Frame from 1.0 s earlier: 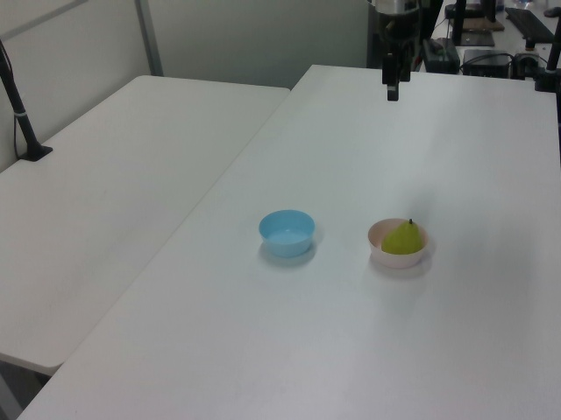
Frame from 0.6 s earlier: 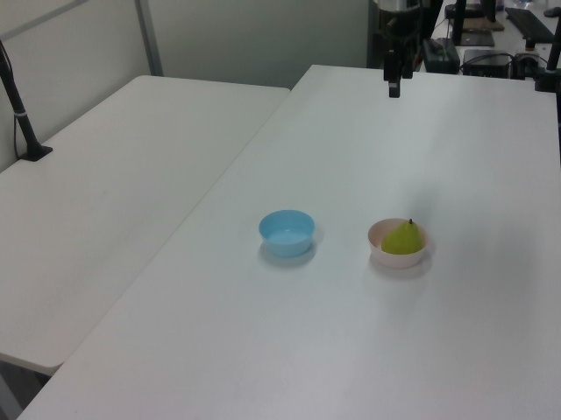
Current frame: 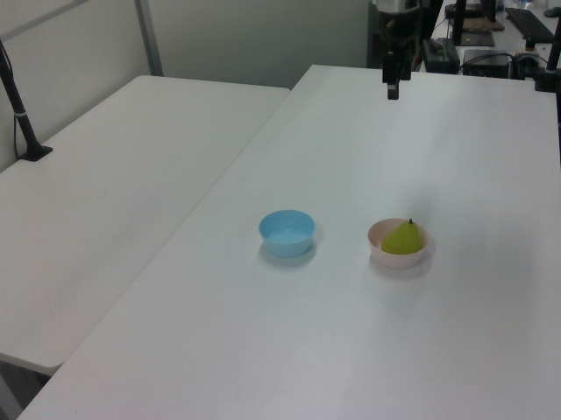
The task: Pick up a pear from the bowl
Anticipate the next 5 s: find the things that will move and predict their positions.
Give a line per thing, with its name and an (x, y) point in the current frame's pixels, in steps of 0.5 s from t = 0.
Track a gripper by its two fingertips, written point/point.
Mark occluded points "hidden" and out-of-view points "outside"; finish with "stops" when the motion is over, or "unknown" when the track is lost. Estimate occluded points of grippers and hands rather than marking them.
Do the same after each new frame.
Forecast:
green pear: (402, 241) (402, 241) (402, 241) (404, 240) (403, 240) (392, 187) (384, 157) (376, 170) (373, 179) stops
gripper: (404, 82)/(393, 100) (390, 130)/(389, 153) (392, 192)/(397, 220) (401, 224)/(407, 248) (401, 231)/(406, 251) (391, 181)/(394, 199) (388, 141)/(387, 155) (380, 168)/(378, 183) (376, 127)/(370, 147) (400, 50)/(388, 67) (410, 41)/(396, 56)

